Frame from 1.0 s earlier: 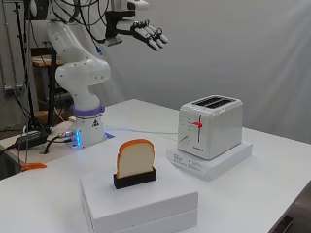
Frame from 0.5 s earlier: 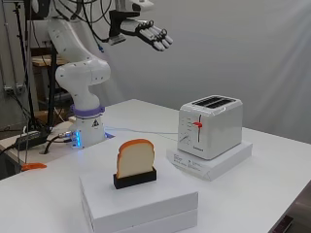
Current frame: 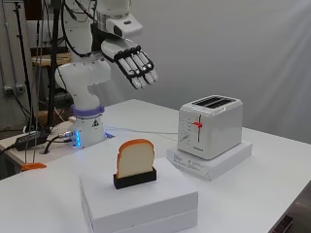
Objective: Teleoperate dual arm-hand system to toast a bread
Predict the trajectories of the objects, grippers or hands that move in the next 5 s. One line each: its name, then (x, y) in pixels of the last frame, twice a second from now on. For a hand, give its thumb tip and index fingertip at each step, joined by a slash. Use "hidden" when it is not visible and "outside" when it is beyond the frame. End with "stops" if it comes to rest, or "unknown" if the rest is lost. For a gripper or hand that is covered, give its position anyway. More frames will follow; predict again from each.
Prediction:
slice of bread: (136, 161) (136, 161) (159, 139) (182, 117) (205, 94) (213, 91) (217, 87) (220, 89) (221, 84) (220, 90) (220, 96)
five-fingered robot hand: (149, 68)/(158, 79) (126, 138)/(131, 163) (152, 123)/(158, 135) (178, 108)/(186, 107) (204, 93)/(213, 80) (211, 87)/(222, 82) (214, 86)/(227, 80) (215, 92)/(229, 87) (217, 80)/(231, 74) (216, 87)/(230, 89) (215, 93)/(229, 105)

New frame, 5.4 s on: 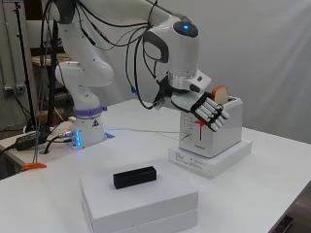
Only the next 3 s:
slice of bread: (220, 101) (219, 105) (219, 109) (219, 112) (219, 106) (219, 104) (219, 108)
red toaster lever: (199, 123) (199, 127) (199, 132) (199, 137) (198, 128) (198, 125) (198, 131)
five-fingered robot hand: (214, 99)/(228, 117) (209, 111)/(221, 133) (204, 123)/(213, 149) (199, 134)/(205, 163) (211, 85)/(219, 97) (201, 90)/(209, 108) (204, 119)/(209, 145)

